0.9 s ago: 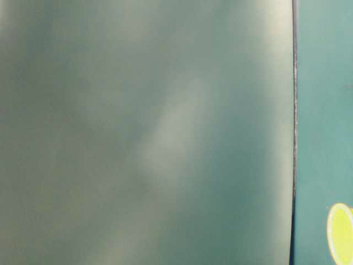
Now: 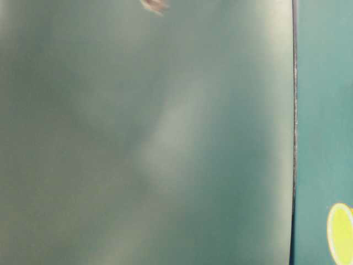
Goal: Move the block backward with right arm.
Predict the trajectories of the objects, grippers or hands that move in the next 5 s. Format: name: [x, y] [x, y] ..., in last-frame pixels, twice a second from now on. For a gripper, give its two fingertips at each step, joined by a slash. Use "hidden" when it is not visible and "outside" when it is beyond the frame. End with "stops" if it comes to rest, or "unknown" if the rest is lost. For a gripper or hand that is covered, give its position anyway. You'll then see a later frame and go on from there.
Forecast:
orange block: hidden hidden hidden hidden hidden [258, 49] [242, 65] [225, 81] stops
black robot gripper: outside [340, 36]/[317, 50] outside outside outside [261, 54]/[257, 50] [244, 70]/[240, 63] [226, 87]/[223, 76] [223, 88]/[220, 76] stops

